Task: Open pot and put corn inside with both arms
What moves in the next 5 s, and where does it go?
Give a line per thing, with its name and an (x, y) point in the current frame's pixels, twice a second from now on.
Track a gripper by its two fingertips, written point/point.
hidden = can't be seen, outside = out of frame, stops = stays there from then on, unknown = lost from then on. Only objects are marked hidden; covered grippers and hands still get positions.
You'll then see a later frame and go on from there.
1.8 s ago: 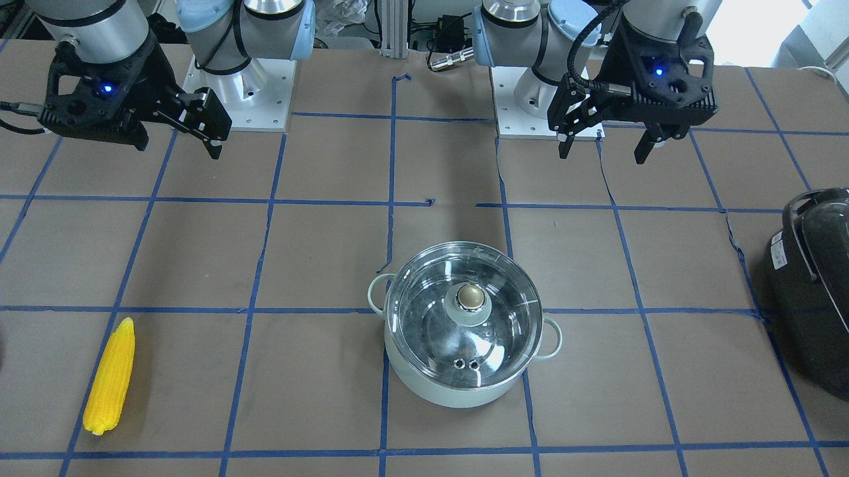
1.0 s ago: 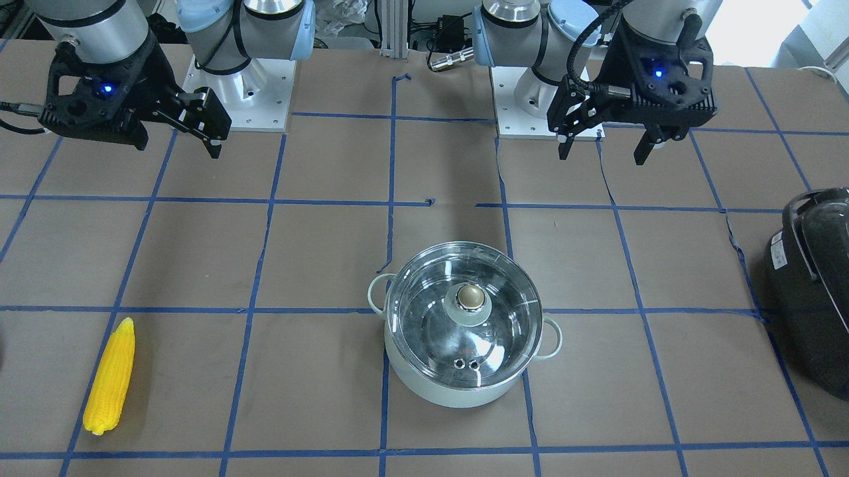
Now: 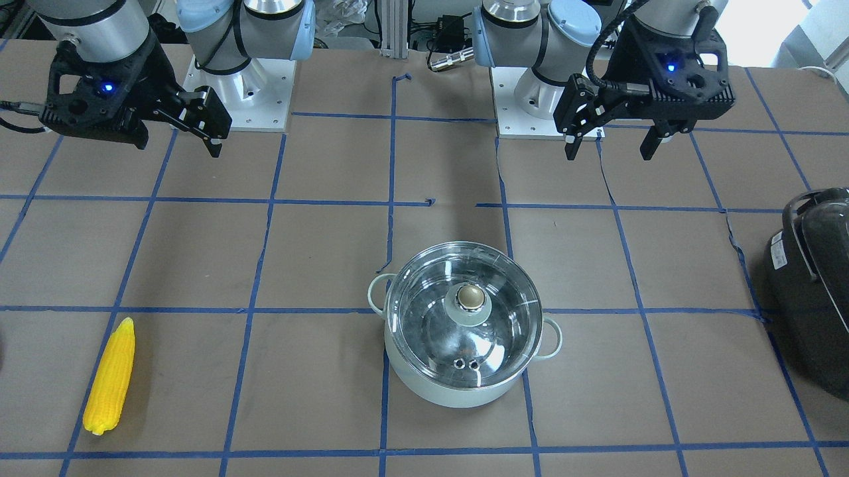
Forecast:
glass pot lid: (464, 310) (464, 310) (464, 310) (464, 310) (464, 310) (471, 307) (482, 302) (493, 297) (579, 291) (650, 295) (664, 309)
robot's left gripper: (640, 157)/(571, 157) (637, 162)/(569, 162) (587, 222)/(522, 223) (509, 286)/(448, 286) (496, 300)/(438, 300) (492, 303)/(440, 304) (482, 308)/(448, 308) (496, 299)/(464, 300) (612, 282)/(581, 284) (692, 288)/(664, 287) (684, 306)/(659, 305)
robot's right gripper: (216, 152)/(148, 144) (216, 151)/(148, 143) (216, 151)/(149, 143) (214, 152)/(147, 144) (198, 174)/(132, 164) (149, 234)/(86, 220) (120, 307)/(53, 305) (119, 360)/(54, 364) (130, 377)/(69, 382) (130, 378)/(74, 381) (122, 383)/(95, 384)

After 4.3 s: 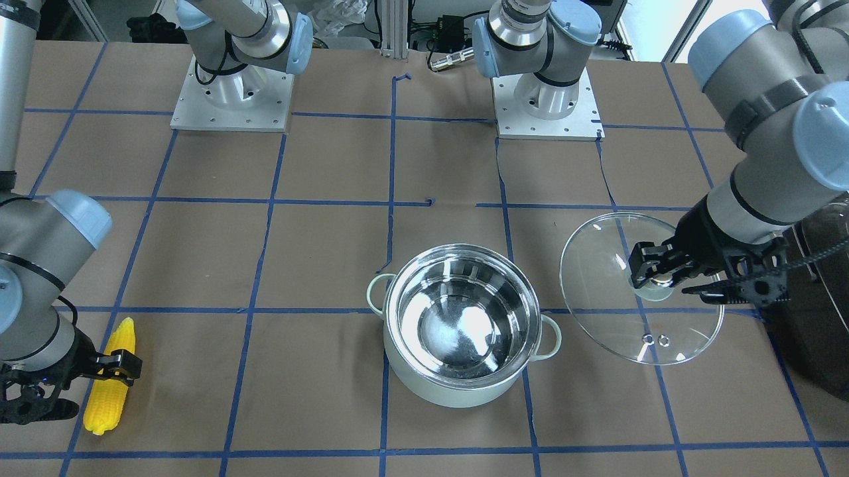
glass pot lid: (642, 288) (657, 302) (661, 310) (654, 311) stops
yellow corn cob: (110, 376) (105, 379) (127, 375) (173, 365) (276, 351) (397, 335) (463, 327) (456, 329) stops
robot's left gripper: (664, 282)/(634, 283) (693, 300)/(667, 299) (675, 308)/(652, 308) (672, 309)/(648, 310) (671, 310)/(648, 310) (672, 310)/(648, 310) (677, 308)/(644, 309) (693, 308)/(647, 309) (692, 284)/(639, 284) (641, 233)/(581, 236) (600, 184)/(534, 185)
robot's right gripper: (130, 378)/(71, 382) (128, 379)/(84, 381) (112, 386)/(88, 387) (162, 375)/(138, 373) (352, 341)/(328, 338) (459, 314)/(436, 314) (475, 308)/(453, 311) (489, 302)/(433, 309) (397, 294)/(329, 294) (252, 247)/(180, 239) (206, 185)/(135, 179)

